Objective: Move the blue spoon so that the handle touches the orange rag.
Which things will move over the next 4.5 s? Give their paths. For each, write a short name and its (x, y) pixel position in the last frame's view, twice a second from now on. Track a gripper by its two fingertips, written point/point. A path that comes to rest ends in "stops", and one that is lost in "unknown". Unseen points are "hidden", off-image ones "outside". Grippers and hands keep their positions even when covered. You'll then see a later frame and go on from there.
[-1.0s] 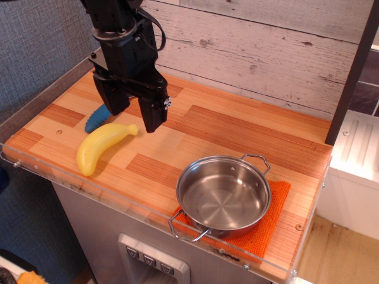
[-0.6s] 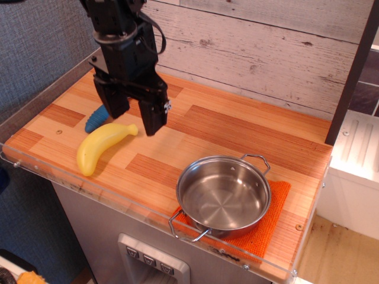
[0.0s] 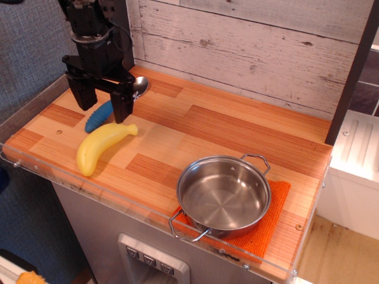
blue-handled spoon: (115, 105) (115, 105) (115, 105) (120, 106) (115, 99) (141, 85) (208, 120) (210, 131) stops
yellow toy banana: (101, 143) (101, 143) (101, 143) (101, 145) (105, 151) stops
black robot gripper: (88, 107)/(121, 120) (92, 106)/(123, 118) (98, 106)/(127, 118) (114, 106)/(129, 113) (111, 98)/(125, 104) (135, 85)/(151, 91) (201, 121)/(217, 127) (201, 133)/(218, 140) (184, 134)/(219, 145) (161, 103)/(201, 117)

